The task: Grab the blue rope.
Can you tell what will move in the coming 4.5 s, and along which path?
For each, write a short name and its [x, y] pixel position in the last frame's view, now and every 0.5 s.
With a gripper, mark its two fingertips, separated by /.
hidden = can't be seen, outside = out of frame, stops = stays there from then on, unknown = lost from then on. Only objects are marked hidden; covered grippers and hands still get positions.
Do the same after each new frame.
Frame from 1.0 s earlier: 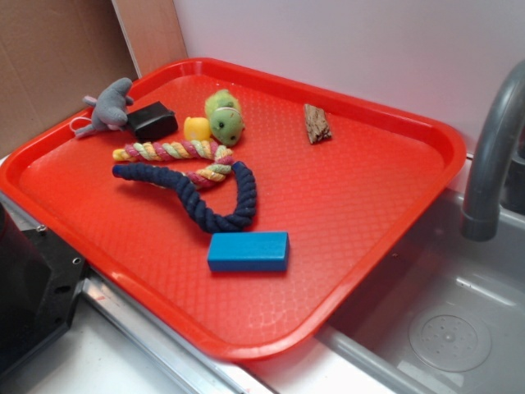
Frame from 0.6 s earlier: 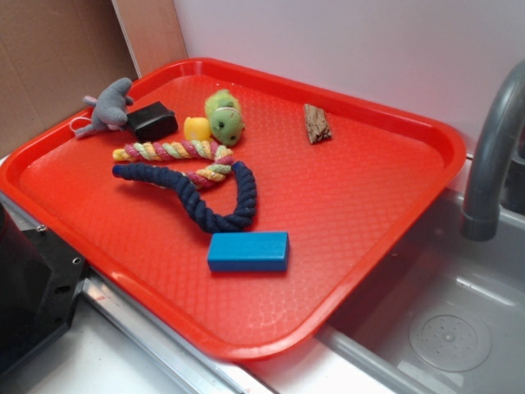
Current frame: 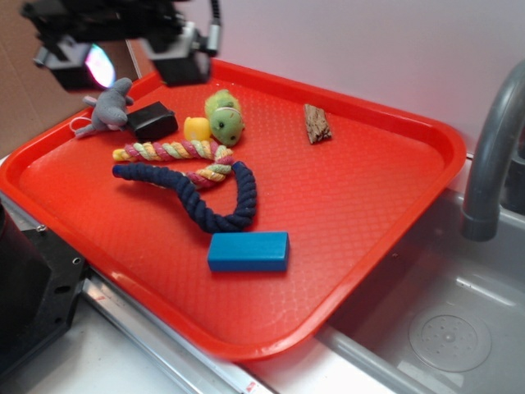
dark blue rope: [195, 198] [194, 199] [190, 207] [188, 210] [188, 210] [188, 210] [188, 210] [184, 208] [176, 204] [108, 107]
robot's right gripper: [121, 104]/[194, 99] [164, 176]/[231, 170] [159, 205]/[208, 211] [154, 155]/[174, 156] [114, 89]/[146, 85] [103, 137]/[166, 123] [142, 215]/[206, 194] [167, 240]/[216, 229] [163, 208]/[189, 204] [108, 39]/[123, 43]

